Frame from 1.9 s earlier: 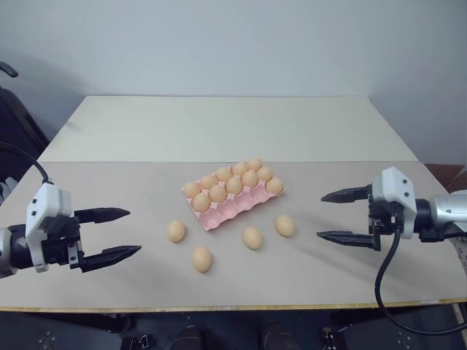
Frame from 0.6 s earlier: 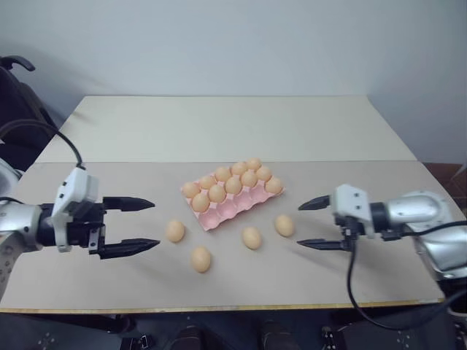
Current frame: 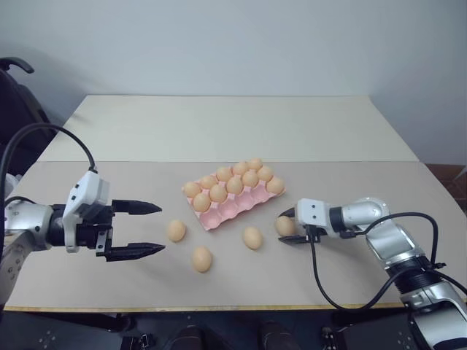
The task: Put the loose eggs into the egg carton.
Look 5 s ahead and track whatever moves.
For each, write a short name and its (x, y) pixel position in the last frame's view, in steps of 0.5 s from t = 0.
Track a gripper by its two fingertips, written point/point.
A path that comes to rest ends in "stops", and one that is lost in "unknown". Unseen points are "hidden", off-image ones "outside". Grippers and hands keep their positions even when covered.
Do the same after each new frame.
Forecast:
brown egg: (285, 226) (271, 200) (263, 183) (261, 188) stops
brown egg: (252, 238) (252, 238) (252, 238) (252, 238) (252, 238) (253, 238) (253, 238) (250, 217) (247, 195) stops
left gripper: (163, 210)/(166, 246) (161, 184)/(170, 219) (163, 176)/(173, 211) (151, 197)/(156, 235) (144, 214)/(143, 255) (146, 217)/(145, 259) (148, 222)/(147, 265) (149, 217)/(148, 259) (150, 210)/(150, 252) (150, 209)/(151, 250) (140, 206)/(144, 246)
right gripper: (278, 217)/(278, 239) (266, 188)/(260, 211) (260, 173)/(253, 192) (292, 192)/(291, 222) (308, 205)/(312, 242) (273, 214)/(277, 249) (243, 224)/(247, 256) (240, 205)/(242, 232) (239, 185)/(236, 206) (242, 174)/(234, 201) (293, 197)/(289, 230)

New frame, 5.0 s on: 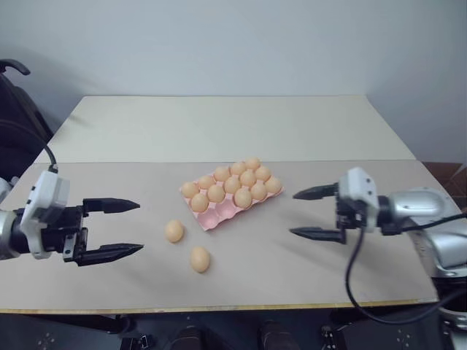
brown egg: (201, 259) (201, 259) (201, 259) (201, 259) (201, 259) (201, 258) (207, 247) (221, 225) (233, 208) stops
left gripper: (140, 206)/(144, 246) (138, 207)/(142, 247) (140, 212)/(143, 253) (162, 230)/(160, 273) (195, 242)/(191, 282) (209, 245)/(205, 274) (216, 235)/(214, 260) (228, 208)/(230, 237) (238, 187)/(244, 217) (174, 184)/(177, 220) (177, 195)/(180, 228)
right gripper: (293, 197)/(289, 230) (306, 199)/(305, 234) (293, 203)/(294, 240) (265, 207)/(266, 245) (269, 204)/(269, 241) (280, 199)/(279, 236) (287, 194)/(284, 232) (291, 190)/(285, 228) (293, 187)/(287, 225) (300, 192)/(296, 229) (303, 193)/(299, 231)

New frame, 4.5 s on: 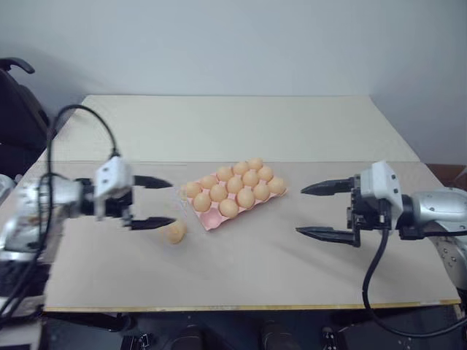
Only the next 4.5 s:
brown egg: (176, 230) (177, 230) (179, 229) (181, 227) (196, 208) (214, 217) (210, 218) stops
left gripper: (174, 184)/(177, 220) (177, 195)/(180, 228) (180, 206)/(184, 236) (184, 218)/(188, 237) (198, 199)/(204, 219) (220, 195)/(225, 225) (181, 190)/(189, 220) (143, 204)/(155, 237) (126, 207)/(141, 241) (123, 202)/(141, 236)
right gripper: (300, 192)/(296, 229) (303, 193)/(299, 231) (306, 194)/(303, 232) (308, 194)/(305, 233) (307, 192)/(304, 230) (307, 192)/(303, 230) (307, 190)/(301, 227) (307, 188)/(301, 224) stops

